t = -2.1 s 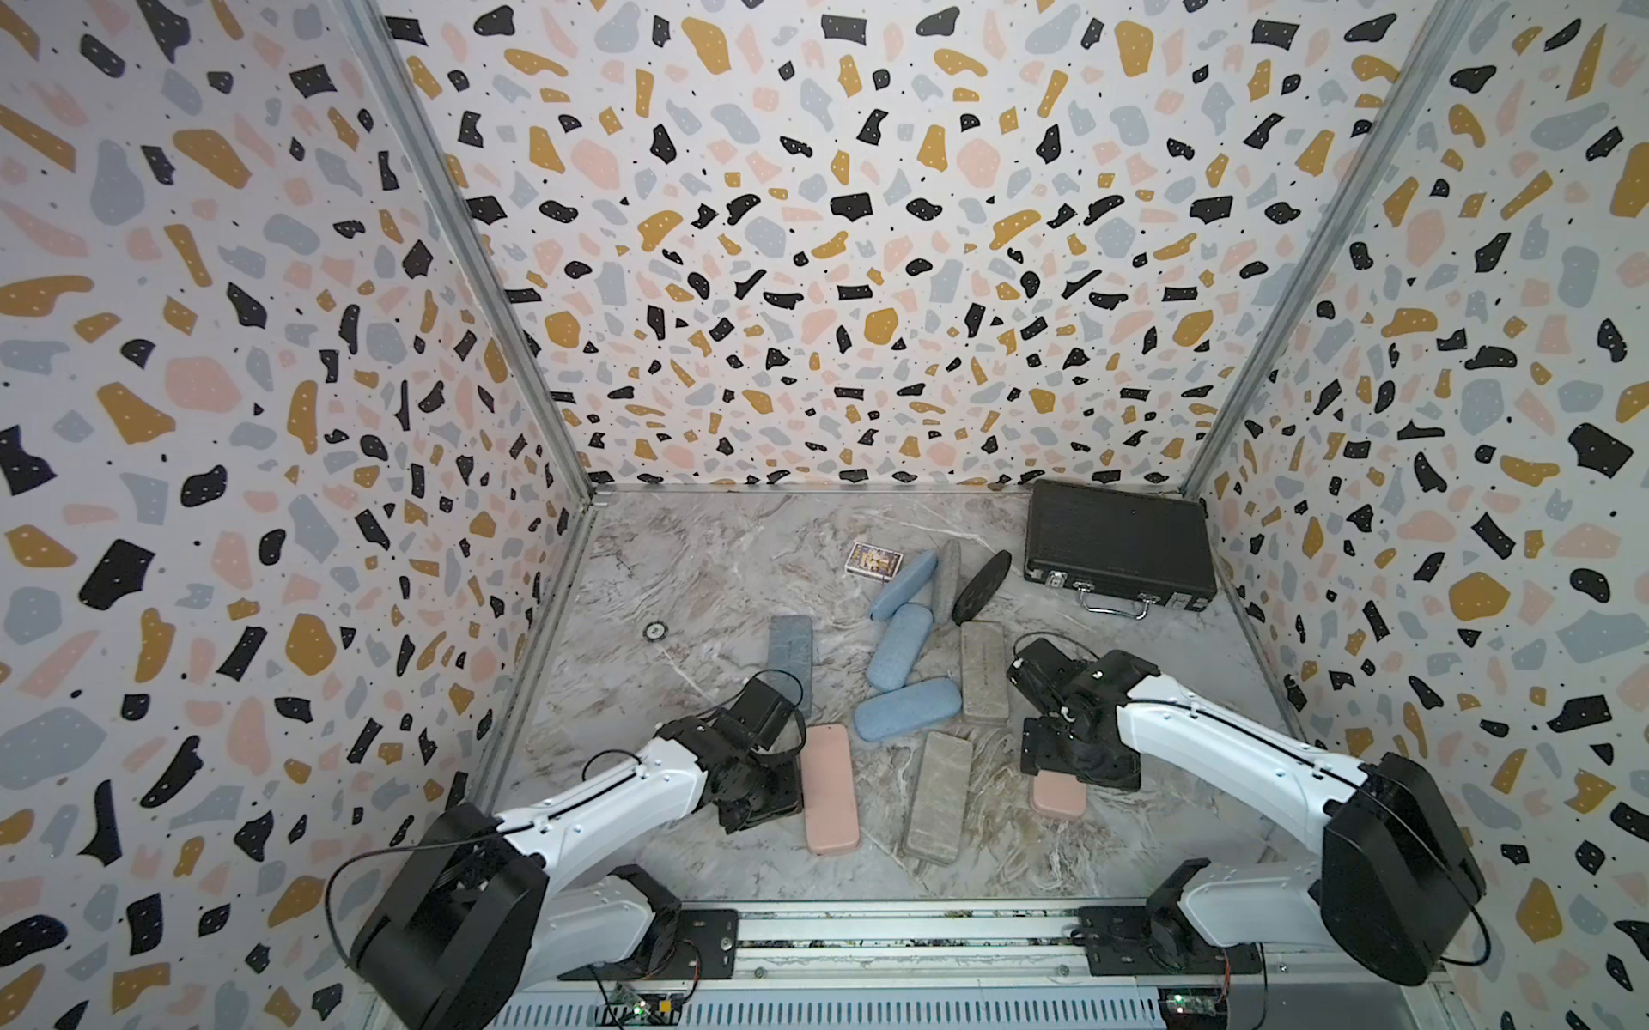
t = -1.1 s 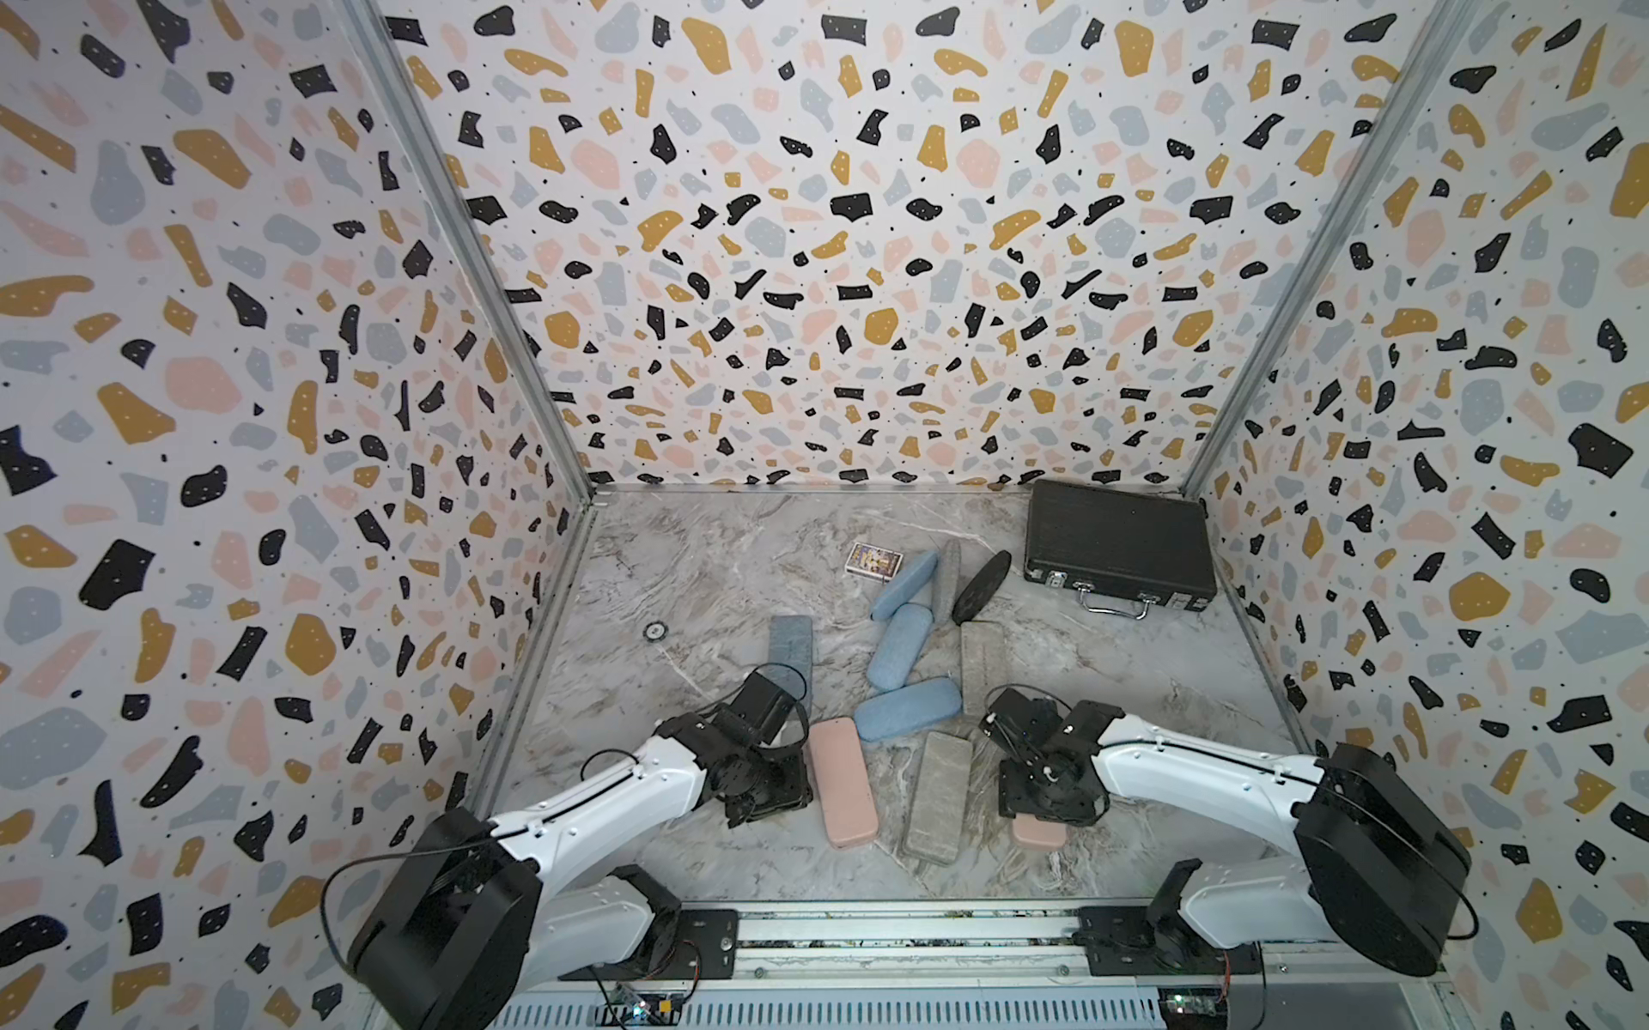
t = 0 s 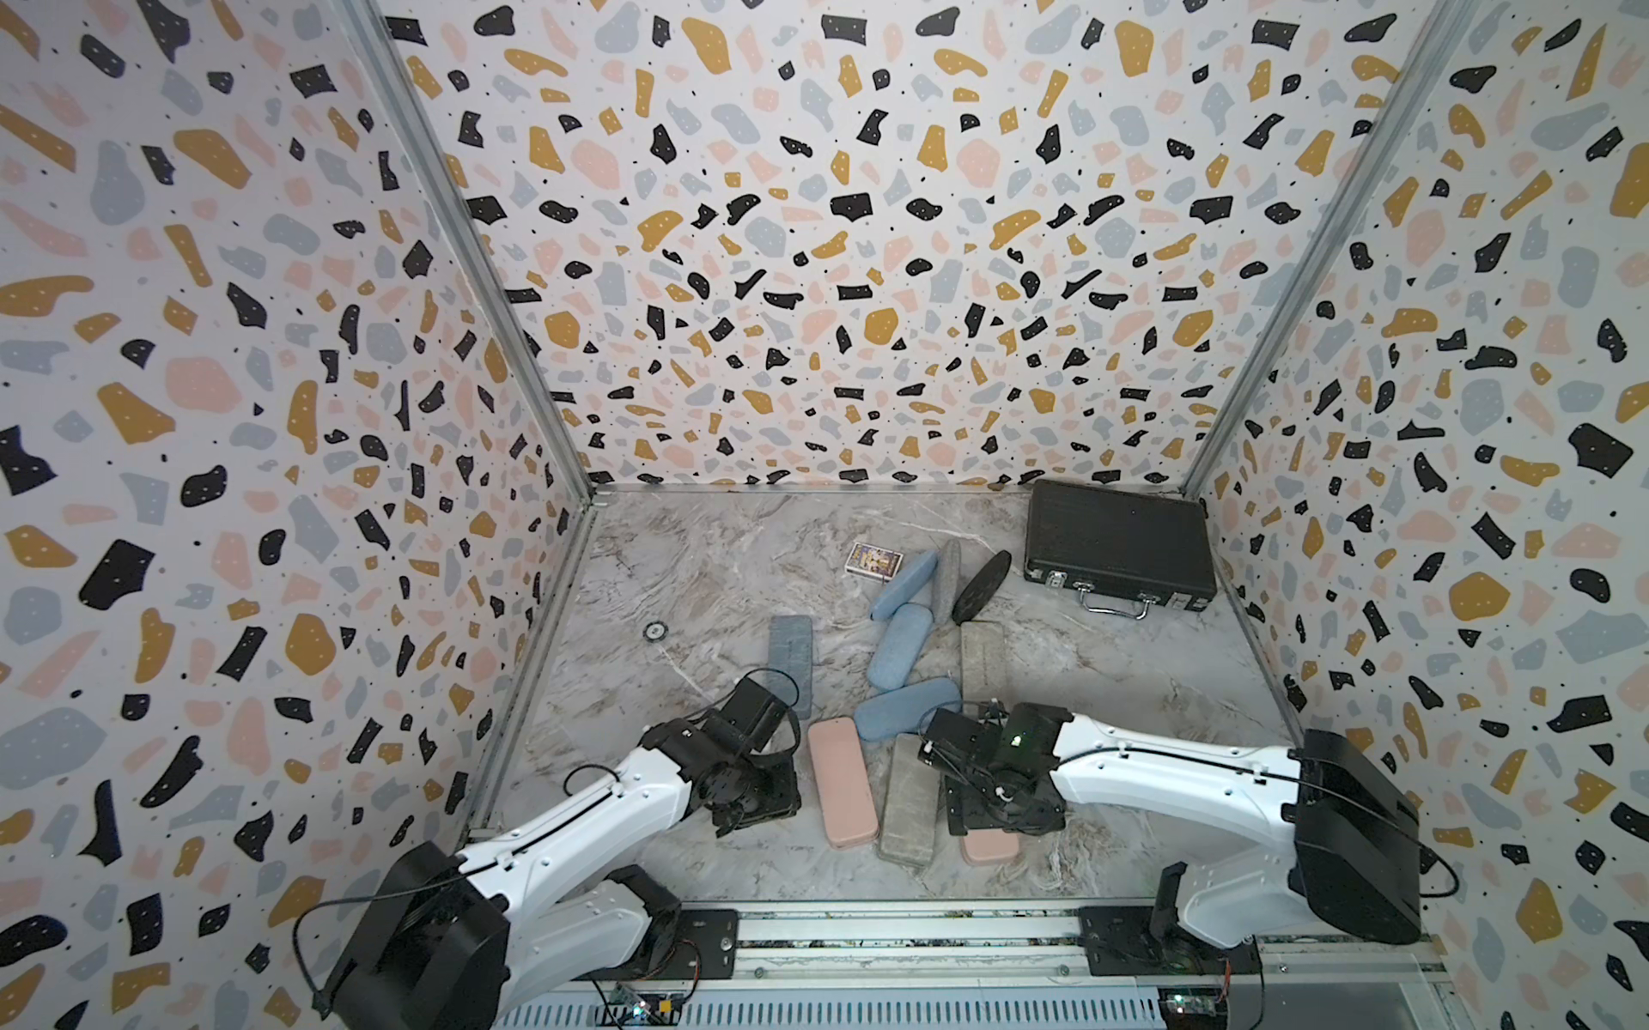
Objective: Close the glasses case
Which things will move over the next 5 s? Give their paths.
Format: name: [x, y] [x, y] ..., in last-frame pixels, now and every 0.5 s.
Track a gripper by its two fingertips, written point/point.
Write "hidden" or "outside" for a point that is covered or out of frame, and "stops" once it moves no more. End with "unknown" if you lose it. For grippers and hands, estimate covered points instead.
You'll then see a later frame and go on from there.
grey rectangular glasses case: [984, 669] [984, 669] [984, 669] [1017, 690] [1035, 734] [1031, 785] stops
robot's left gripper: [773, 810]/[799, 803] [773, 812]/[799, 805] [775, 810]/[801, 804] [775, 810]/[801, 803] [776, 805]/[802, 799] [775, 801]/[801, 795] [774, 801]/[801, 795] [774, 801]/[801, 795] [734, 761]/[788, 746] [745, 709]/[807, 698] [772, 682]/[810, 676]
robot's right gripper: [965, 813]/[1031, 811] [983, 695]/[1044, 696] [958, 663]/[1014, 663] [992, 681]/[1035, 682] [1036, 755]/[1083, 759] [1006, 784]/[1053, 786] [1001, 788]/[1049, 791] [1005, 800]/[1061, 803] [968, 720]/[1031, 717] [962, 699]/[1025, 689] [990, 698]/[1052, 692]

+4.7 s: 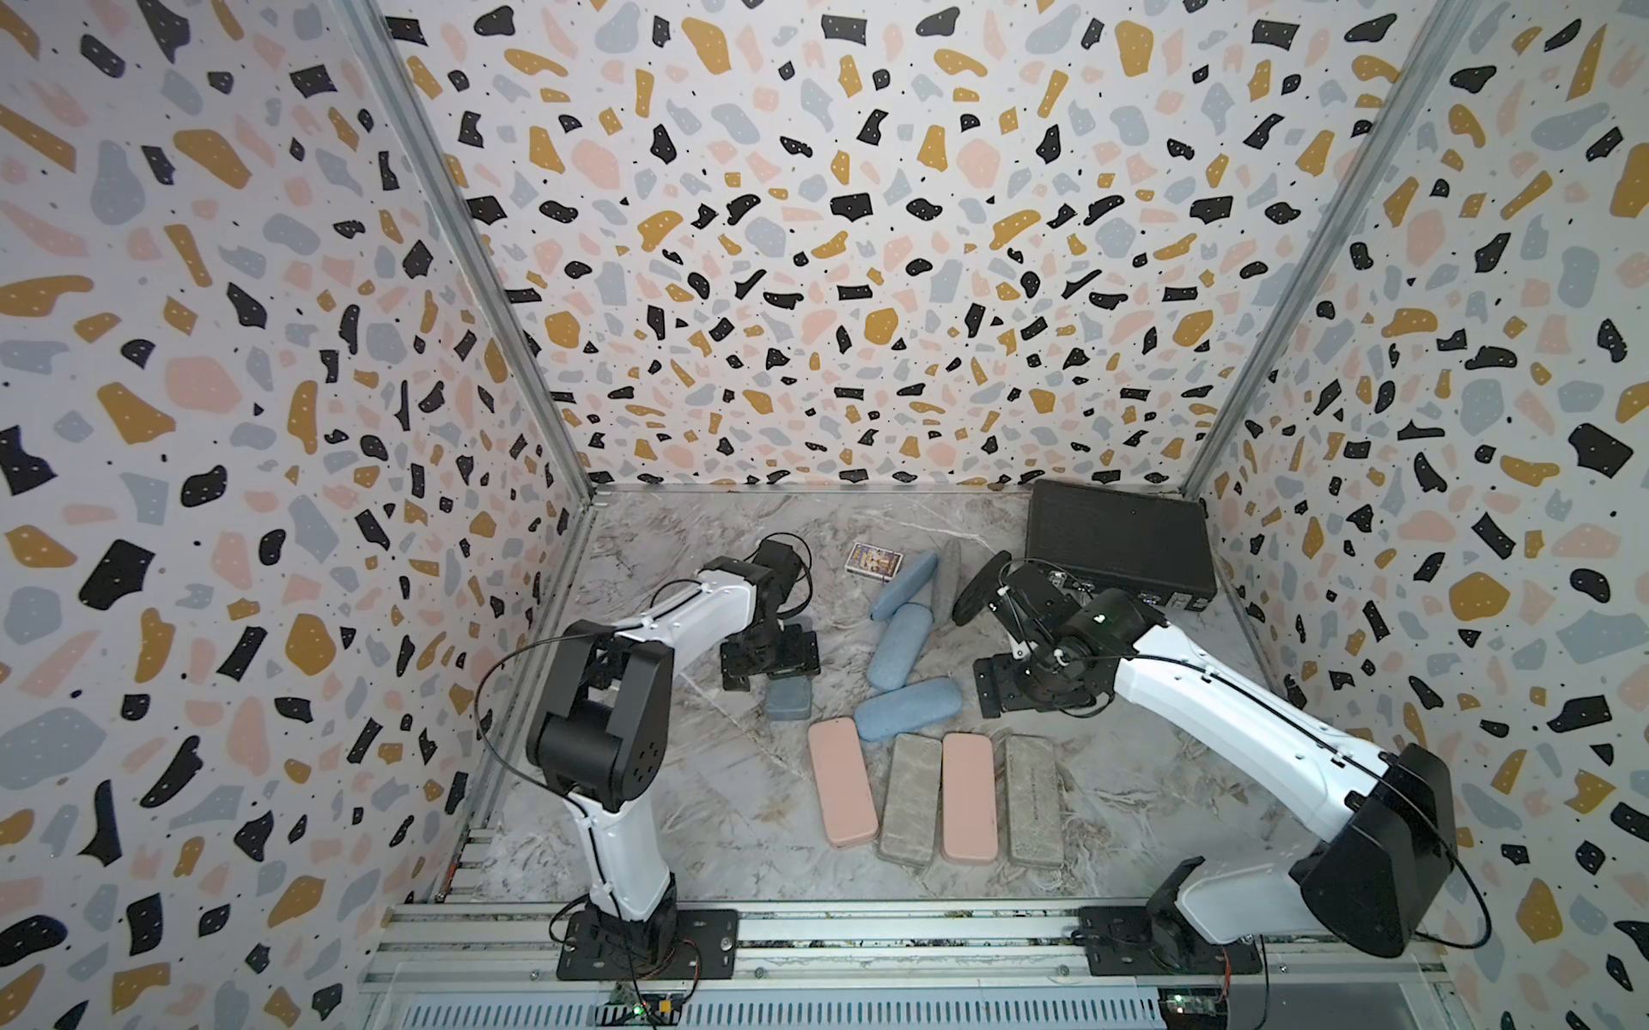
blue rectangular glasses case: [791, 664] [772, 663] [762, 704] [770, 776] [781, 789] stops
blue oval glasses case: [907, 708] [907, 708] [907, 708] [907, 708] [907, 708] [907, 708] [907, 708] [905, 706] [888, 683] stops
robot's left gripper: [752, 688]/[810, 678] [768, 679]/[806, 672] [732, 704]/[774, 696] [744, 797]/[788, 787] [766, 810]/[809, 801] [761, 814]/[812, 804] [756, 817]/[808, 805] [745, 814]/[799, 802] [719, 817]/[773, 800] stops
robot's right gripper: [983, 700]/[1046, 693] [982, 701]/[1043, 694] [966, 705]/[1023, 698] [963, 704]/[1019, 698] [964, 712]/[1021, 708] [965, 716]/[1003, 713] [943, 732]/[947, 732] [927, 730]/[930, 730] [900, 713]/[903, 712] [905, 709]/[910, 708] [938, 710]/[942, 709]

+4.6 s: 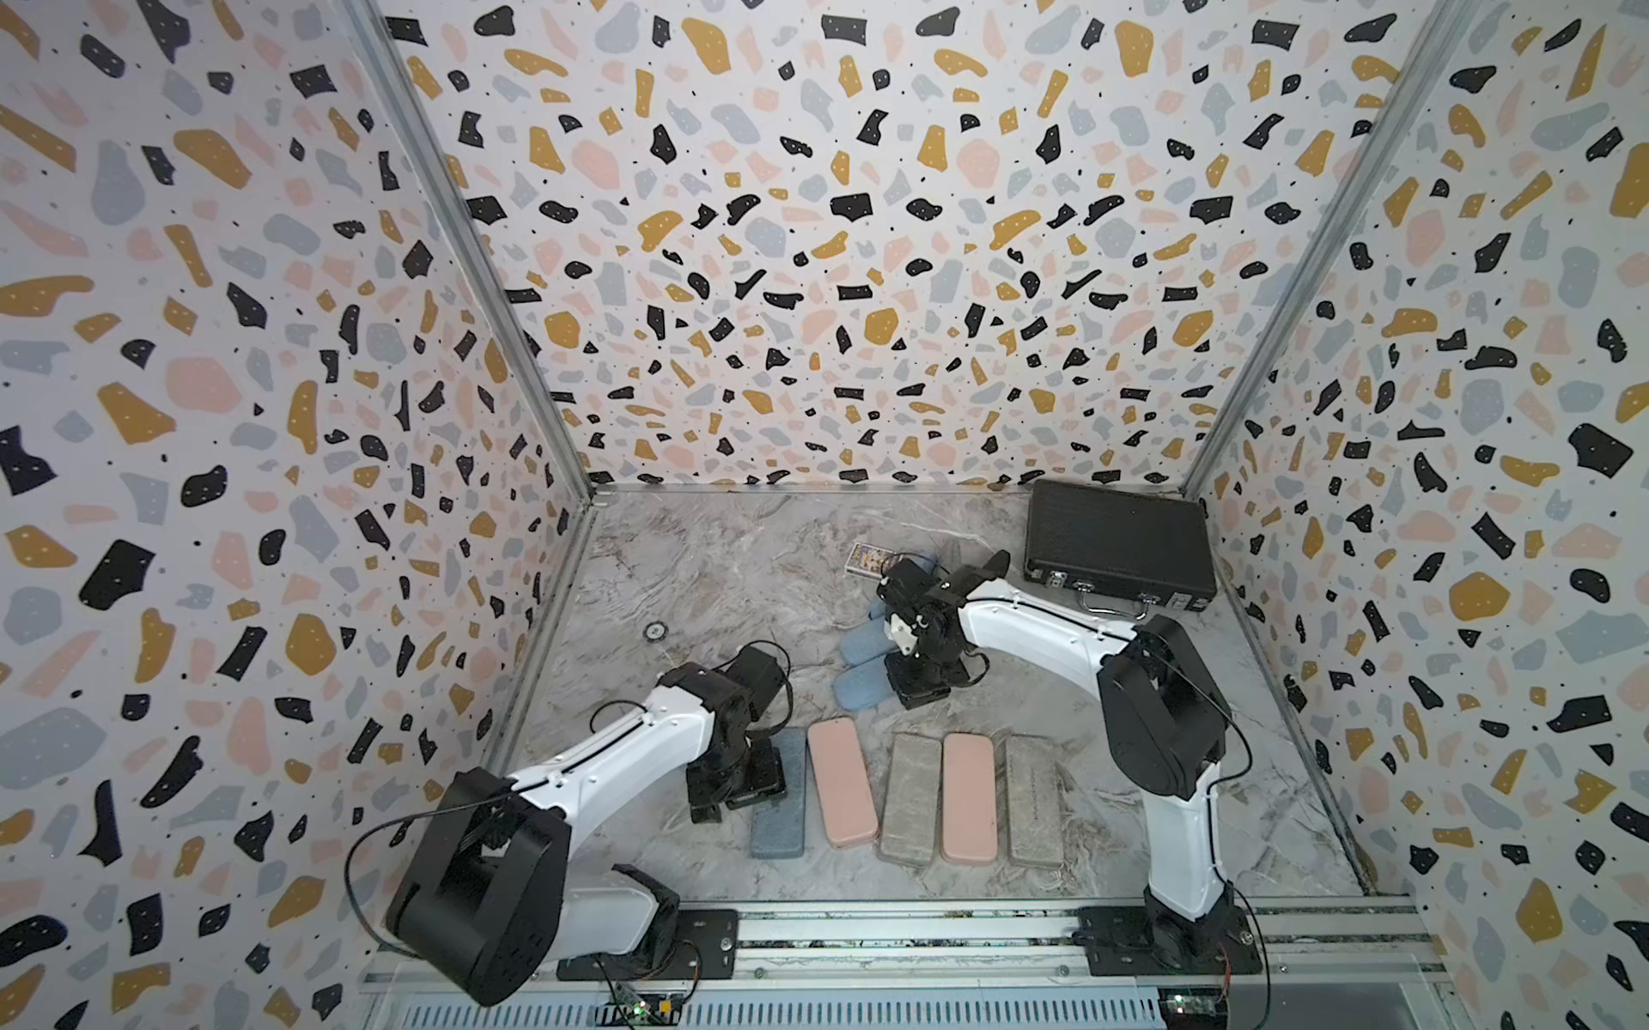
robot's left gripper: [722, 819]/[773, 803] [728, 818]/[776, 803] [739, 767]/[785, 751] [707, 785]/[750, 766] [712, 797]/[750, 780] [726, 796]/[762, 781] [728, 791]/[766, 775] [730, 716]/[797, 701] [777, 672]/[840, 680] [837, 679]/[893, 704] [852, 675]/[906, 700]
robot's right gripper: [906, 705]/[911, 704] [961, 706]/[962, 706] [1052, 732]/[1052, 732] [1083, 772]/[1083, 772] [1046, 785]/[1046, 785] [1024, 787]/[1024, 787] [1029, 740]/[1043, 740] [1037, 709]/[1078, 707] [1040, 667]/[1084, 668] [1038, 670]/[1081, 673] [1043, 677]/[1087, 681]

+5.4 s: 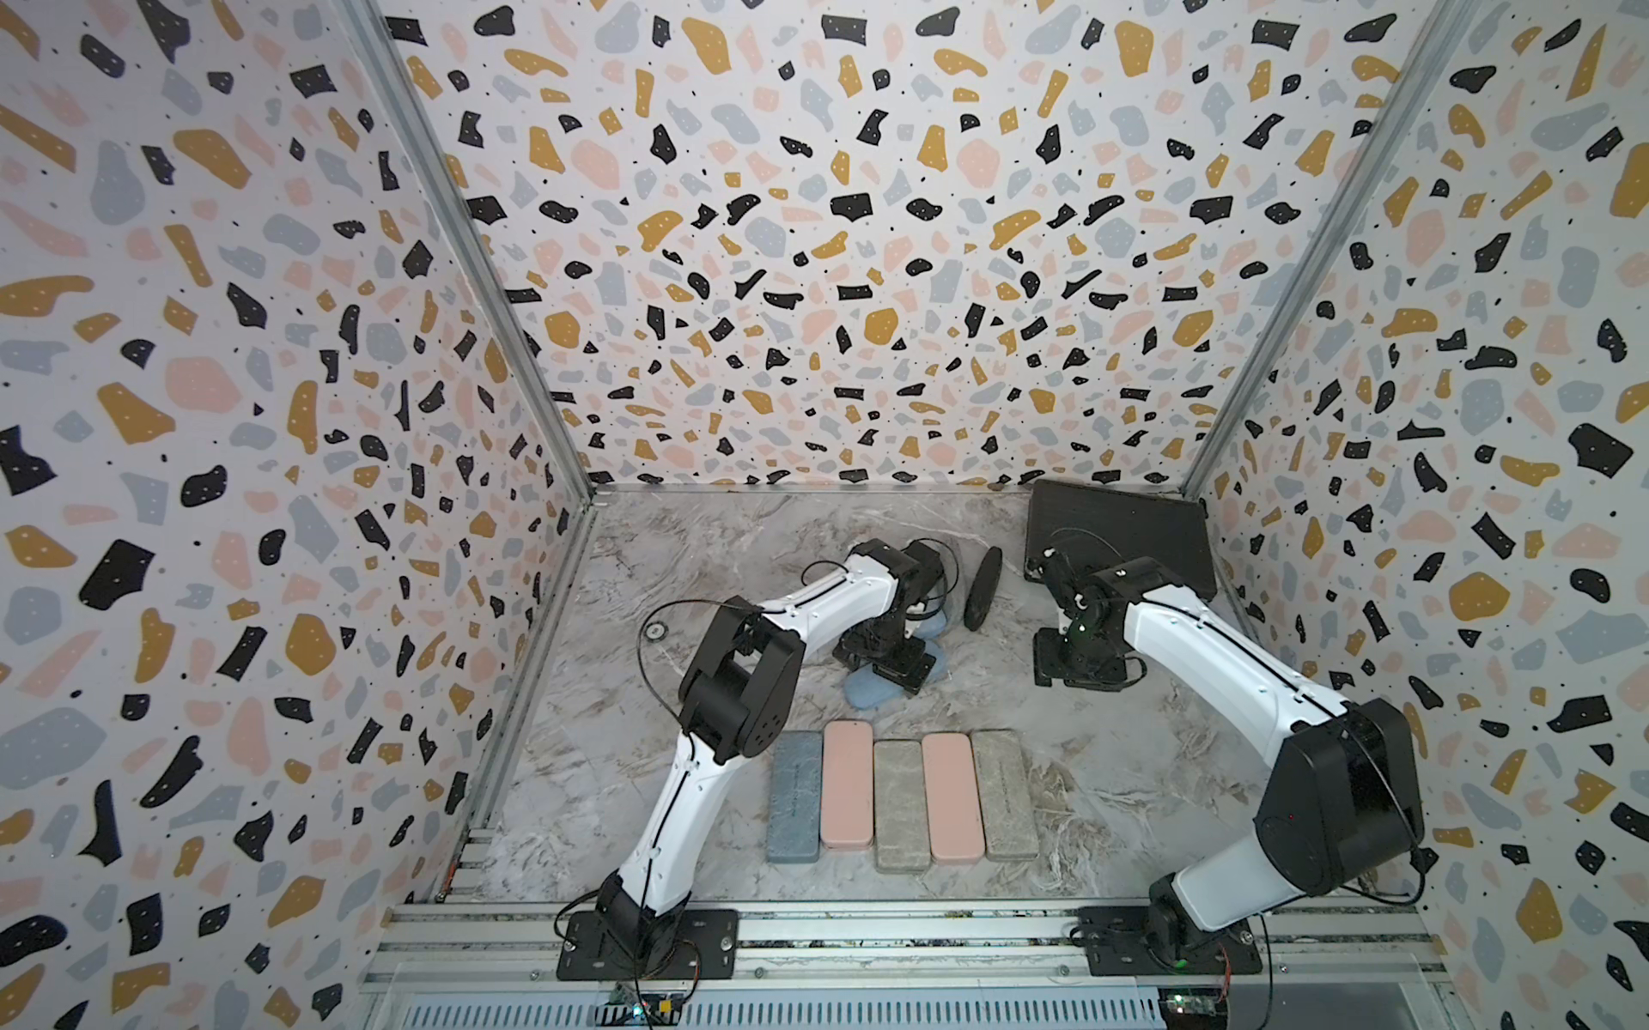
blue oval glasses case: [889, 675] [891, 672] [830, 641] [797, 660] [787, 675] [786, 681] [781, 693] [784, 692] stops
black oval glasses case: [982, 585] [982, 585] [982, 585] [982, 585] [982, 585] [984, 591] [983, 613] [951, 634] [924, 654] [916, 671] [925, 680]
robot's left gripper: [861, 672]/[913, 697] [875, 678]/[908, 693] [809, 645]/[848, 650] [775, 681]/[812, 679] [772, 694]/[808, 691] [773, 698]/[809, 694] [764, 718]/[801, 713] [771, 707]/[808, 702] [779, 707]/[816, 702] stops
robot's right gripper: [1044, 680]/[1088, 684] [1047, 680]/[1090, 685] [1030, 653]/[1073, 657] [980, 596]/[1017, 599] [972, 581]/[1007, 585] [975, 597]/[994, 599] [988, 626]/[1008, 631] [924, 639]/[943, 645] [905, 657]/[923, 665] [900, 680]/[918, 687] [911, 689]/[938, 699]

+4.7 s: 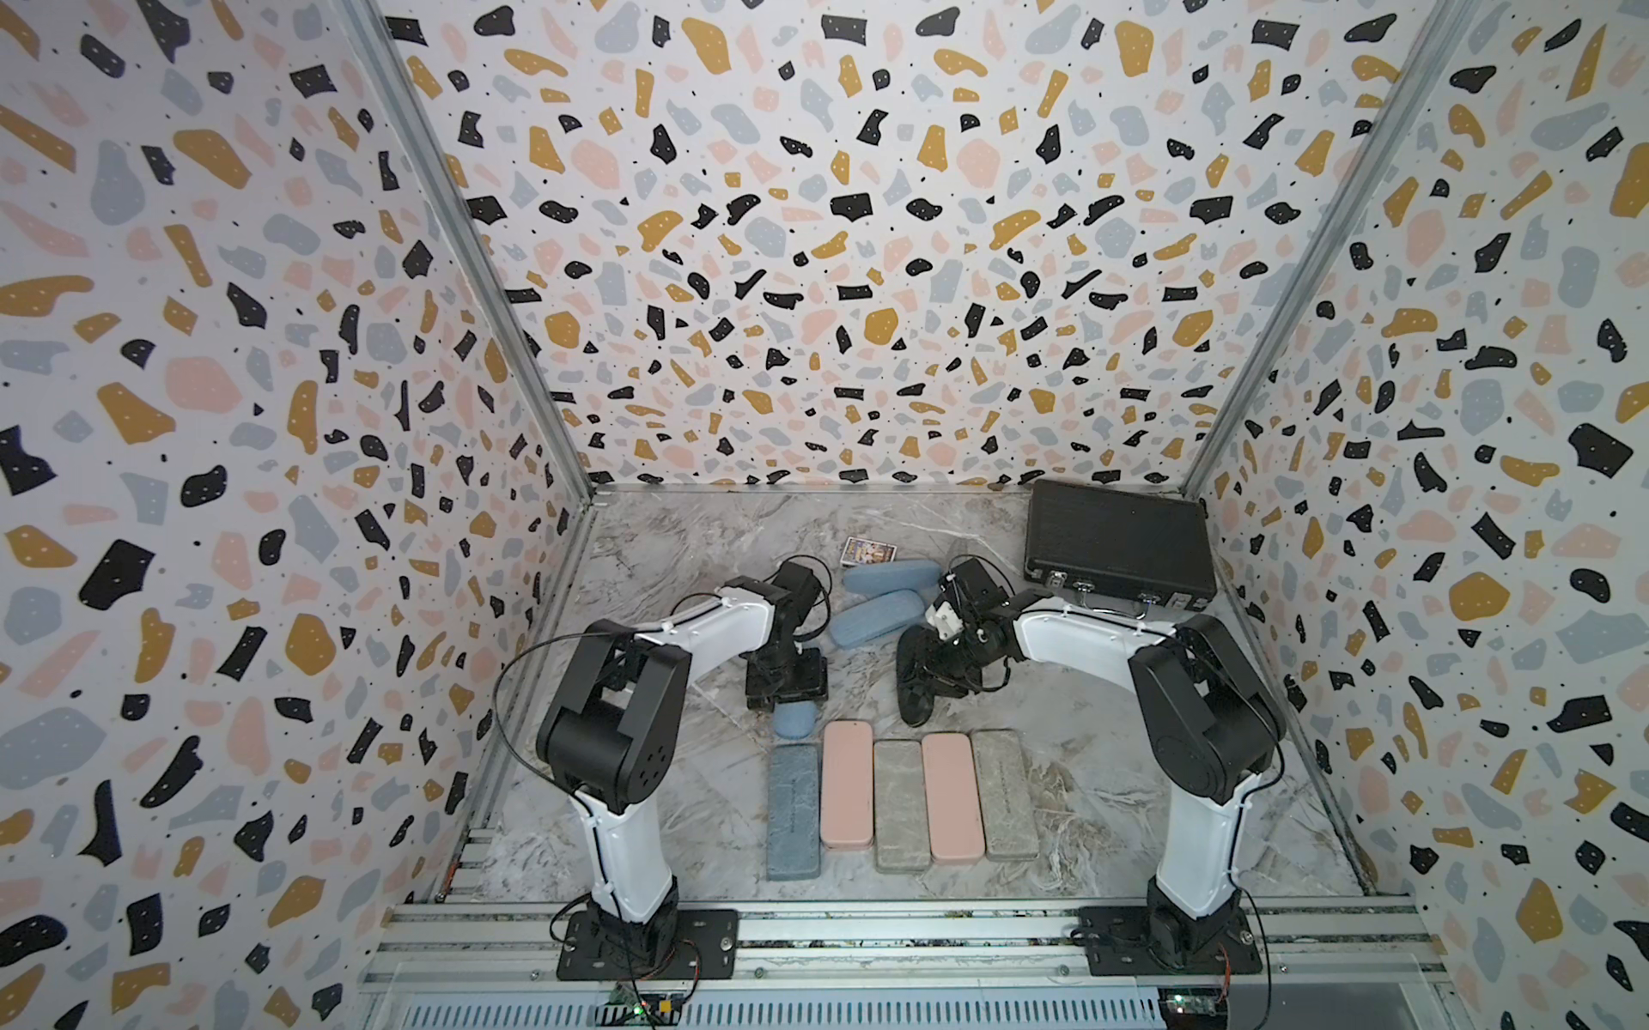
robot's left gripper: [777, 709]/[821, 704] [773, 693]/[821, 689] [808, 624]/[865, 634] [845, 611]/[892, 635] [846, 603]/[893, 629] [851, 600]/[899, 626] [857, 600]/[904, 627] [846, 626]/[897, 650] [860, 589]/[911, 613] [859, 599]/[907, 628] [857, 613]/[902, 644]
robot's right gripper: [901, 682]/[920, 690] [920, 691]/[952, 700] [962, 613]/[1002, 622] [970, 594]/[1008, 602] [970, 594]/[1008, 603] [969, 594]/[1007, 602] [969, 594]/[1007, 603] [969, 596]/[1007, 603] [973, 601]/[1011, 609] stops

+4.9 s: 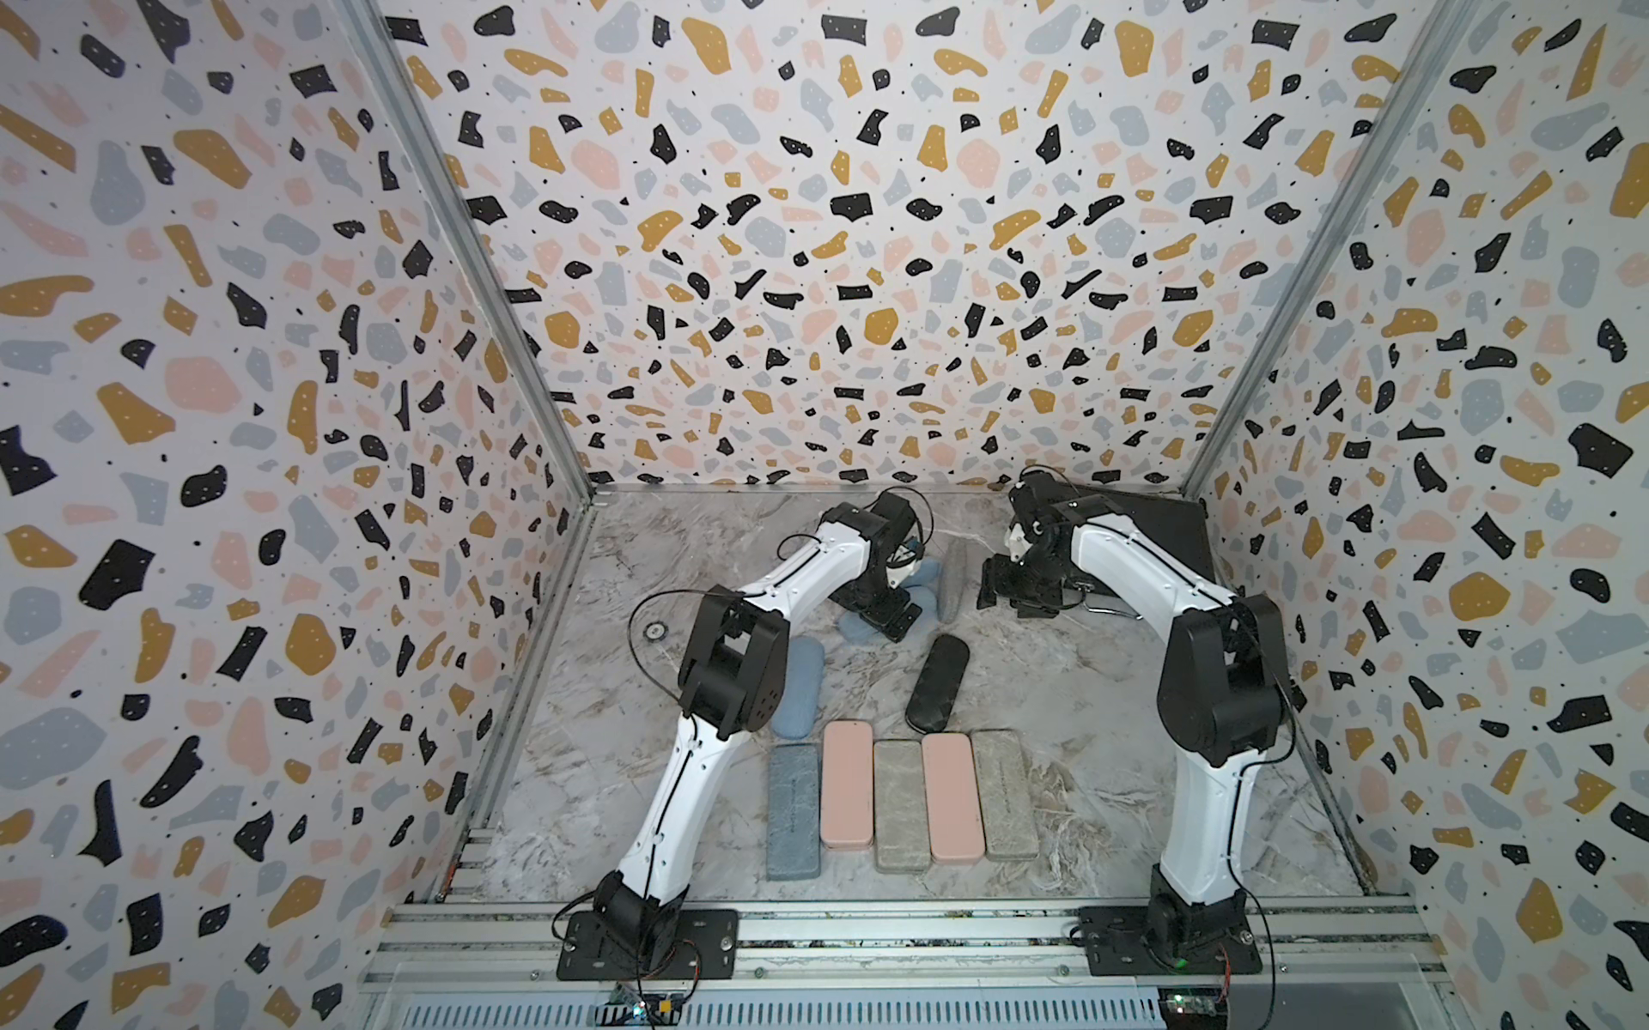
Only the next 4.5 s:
blue oval glasses case: [886, 618] [891, 618] [891, 618] [884, 626] [871, 640] [858, 658] [847, 676] [845, 693] stops
robot's left gripper: [859, 609]/[904, 640] [857, 614]/[903, 643] [873, 608]/[919, 631] [885, 614]/[914, 628] [863, 632]/[894, 643] [846, 656]/[880, 661] [836, 676]/[871, 677] [832, 695]/[868, 695] [822, 670]/[877, 669] [771, 624]/[827, 615]
robot's right gripper: [980, 604]/[1017, 613] [980, 607]/[1017, 615] [982, 607]/[1020, 615] [986, 612]/[1023, 621] [989, 613]/[1026, 621] [994, 621]/[1032, 630] [999, 629]/[1037, 638] [1001, 636]/[1038, 645] [970, 583]/[1006, 589] [945, 575]/[979, 580]

